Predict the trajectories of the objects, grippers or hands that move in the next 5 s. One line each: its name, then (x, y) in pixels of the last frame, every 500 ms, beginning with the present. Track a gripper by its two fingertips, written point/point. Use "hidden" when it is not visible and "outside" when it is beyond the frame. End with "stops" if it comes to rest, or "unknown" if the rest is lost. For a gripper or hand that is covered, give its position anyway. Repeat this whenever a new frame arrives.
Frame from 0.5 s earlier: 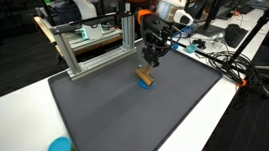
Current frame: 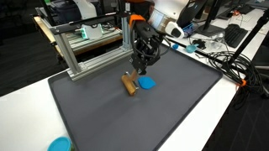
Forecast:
wooden dough roller: (132, 81) (136, 67) (141, 52) (145, 39) (139, 37) (132, 36) (127, 34) (122, 32) (120, 30) (123, 26) (123, 25)
gripper: (141, 69)/(137, 63) (136, 67)/(132, 60) (142, 28)/(136, 23) (143, 16)/(137, 12) (144, 14)/(143, 10) (130, 11)/(133, 8) (128, 14)/(133, 11) (116, 13)/(124, 10) (112, 8)/(120, 5) (116, 4)/(124, 2) (119, 1)/outside

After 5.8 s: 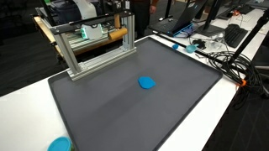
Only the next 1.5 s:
gripper: (112, 11)/(119, 9) (109, 7)/(116, 6) (109, 7)/(117, 5) (105, 3)/(119, 0)

